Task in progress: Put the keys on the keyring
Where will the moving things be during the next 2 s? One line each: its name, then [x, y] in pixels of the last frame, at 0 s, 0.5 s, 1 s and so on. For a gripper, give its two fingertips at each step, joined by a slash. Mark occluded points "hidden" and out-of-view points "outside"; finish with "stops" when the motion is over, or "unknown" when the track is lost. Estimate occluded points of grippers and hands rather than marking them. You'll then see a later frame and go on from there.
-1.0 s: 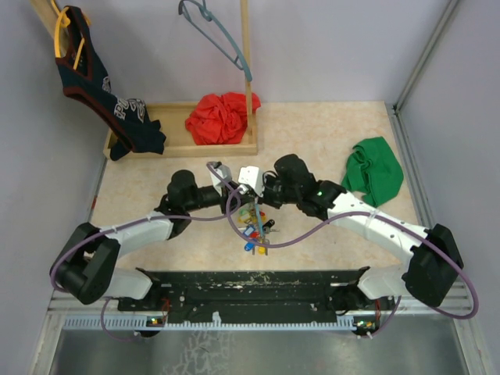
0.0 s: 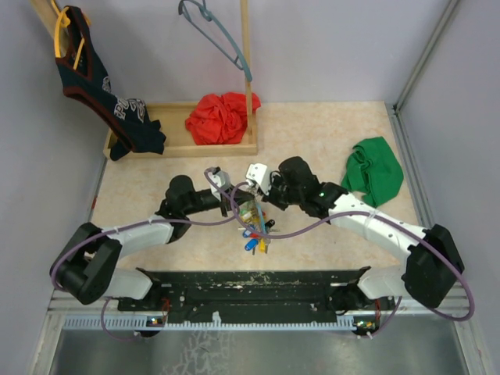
robot's left gripper: [254, 196]/[254, 196] [255, 196]/[255, 196] [250, 188]/[250, 188] [245, 172]/[254, 179] [198, 168]/[219, 174]
robot's right gripper: [265, 196]/[265, 195] [260, 204]/[260, 203] [267, 201]/[278, 186] [280, 204]/[302, 192] [299, 193]/[324, 186]

